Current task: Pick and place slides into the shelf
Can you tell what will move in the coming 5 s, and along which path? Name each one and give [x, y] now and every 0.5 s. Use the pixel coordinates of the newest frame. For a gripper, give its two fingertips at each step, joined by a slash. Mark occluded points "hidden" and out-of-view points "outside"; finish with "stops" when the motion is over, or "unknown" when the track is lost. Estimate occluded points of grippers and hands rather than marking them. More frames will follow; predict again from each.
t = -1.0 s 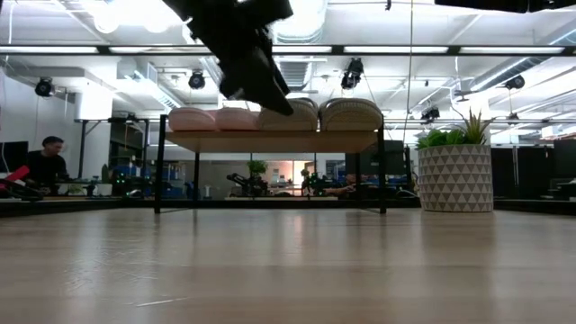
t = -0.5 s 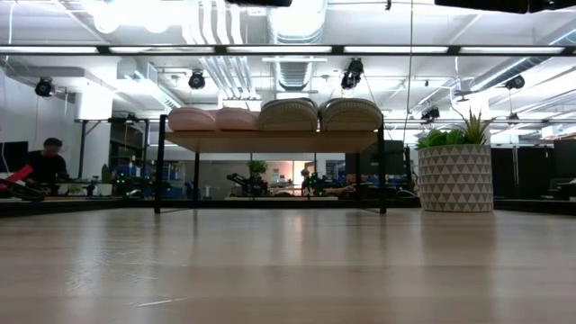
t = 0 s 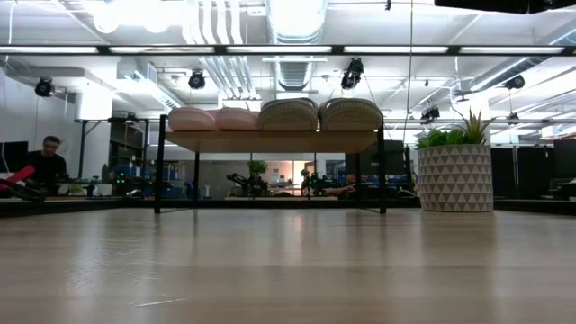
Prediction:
robot's left gripper: outside [181, 10]/[181, 9] [202, 42]/[202, 42] [167, 63]/[167, 63] [138, 69]/[138, 69] [143, 85]/[143, 85] [145, 96]/[145, 96] stops
robot's right gripper: [435, 2]/[435, 2] [435, 2]/[435, 2] [435, 2]/[435, 2] [436, 7]/[435, 8] [436, 11]/[436, 11] outside [351, 27]/[351, 27] [430, 21]/[430, 21] [445, 63]/[445, 63] [457, 46]/[457, 46] [455, 78]/[455, 78]

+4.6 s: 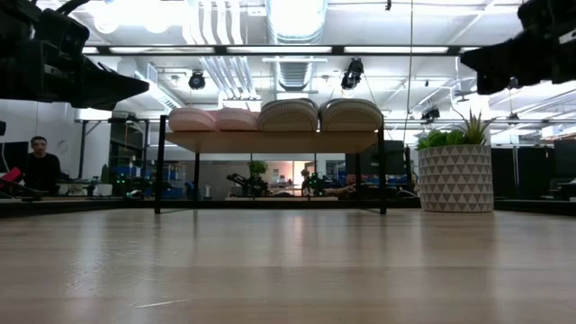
robot's right gripper: [459, 57]/[459, 57] [455, 78]/[455, 78] stops

